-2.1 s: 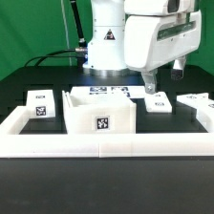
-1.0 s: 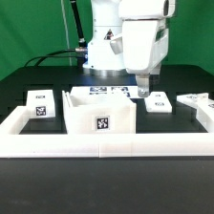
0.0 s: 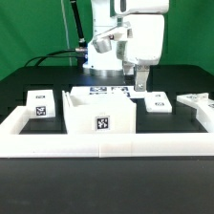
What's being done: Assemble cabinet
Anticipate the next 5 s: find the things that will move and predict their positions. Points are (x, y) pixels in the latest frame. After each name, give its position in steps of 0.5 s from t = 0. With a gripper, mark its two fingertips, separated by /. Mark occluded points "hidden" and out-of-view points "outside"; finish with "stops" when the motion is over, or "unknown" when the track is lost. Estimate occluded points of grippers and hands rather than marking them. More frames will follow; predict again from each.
white cabinet body: (99, 115) (99, 115) (99, 115) (99, 115) (99, 115) (99, 115) (99, 115) (99, 114) (104, 114) (128, 117) (154, 119)
gripper: (139, 91)/(130, 85) (135, 91)/(122, 85) (113, 90)/(103, 83) (111, 91)/(102, 83) (105, 99)/(98, 90) (106, 108)/(100, 97) (105, 106)/(102, 100) (103, 104)/(103, 103) (104, 104)/(104, 103) (134, 108)/(133, 107) (159, 110)/(159, 109)

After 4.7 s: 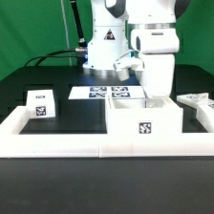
white cabinet body: (143, 118) (161, 119) (169, 121) (175, 122) stops
gripper: (146, 109)/(146, 109) (167, 110)/(166, 109) (180, 111)/(179, 111) (181, 113)/(178, 109) (185, 117)/(174, 104) (185, 88)/(175, 79) (198, 81)/(181, 75) (198, 85)/(175, 81) (208, 93)/(182, 88) outside/(188, 89) outside/(190, 92)

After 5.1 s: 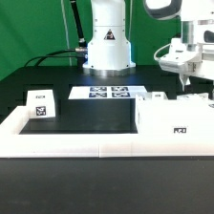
white cabinet door: (200, 102) (198, 102) (196, 100) (192, 94) (183, 89) (177, 88) (178, 88) (181, 88) (178, 88) (170, 90) (170, 90)
gripper: (212, 99)/(190, 93) (204, 101)/(195, 98) (199, 99)/(197, 98) (194, 91)/(192, 90) (182, 86)/(181, 85) (176, 85)/(175, 85) (178, 85)/(177, 84) (180, 84)/(179, 84) (180, 84)/(179, 84) (169, 86)/(169, 86) (164, 88)/(163, 87)

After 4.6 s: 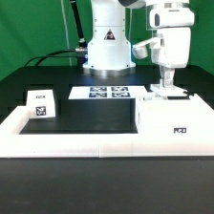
white cabinet door: (168, 90) (171, 90) (173, 90) (174, 90) (173, 91) (170, 91) (171, 90) (174, 90) (175, 90) (177, 90) (177, 90)
gripper: (168, 86)/(167, 86) (165, 88)/(164, 87) (172, 86)/(171, 86) (173, 86)/(172, 86) (171, 86)/(171, 86) (167, 87)/(166, 87) (170, 87)/(169, 86) (174, 86)/(173, 85) (173, 86)/(173, 86) (177, 86)/(176, 85) (176, 86)/(176, 86)

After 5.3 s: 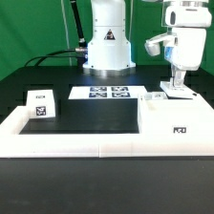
white cabinet door: (178, 90) (179, 91) (180, 92) (182, 93) (183, 93) (183, 93) (182, 94) (183, 95) (184, 96) (185, 98) (189, 103)
gripper: (178, 86)/(177, 86) (177, 88)/(176, 87) (179, 88)/(179, 88) (180, 90)/(179, 89) (184, 89)/(183, 89) (183, 90)/(183, 89) (181, 91)/(181, 90) (182, 91)/(181, 90) (185, 94)/(185, 93) (186, 95)/(185, 94) (189, 100)/(188, 99)

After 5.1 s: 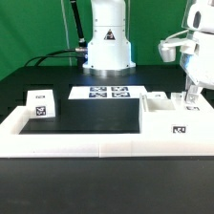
white cabinet door: (158, 102) (158, 102) (158, 102) (158, 102) (158, 102) (158, 102) (158, 102) (158, 102) (158, 102) (158, 102) (157, 97)
gripper: (190, 101)/(189, 100) (191, 103)/(190, 102) (191, 98)/(186, 90) (179, 77)/(173, 69) (177, 78)/(171, 69) (166, 83)/(162, 73) (164, 87)/(160, 77) (162, 96)/(158, 85) (160, 102)/(157, 91) (159, 99)/(158, 95) (159, 96)/(158, 95)

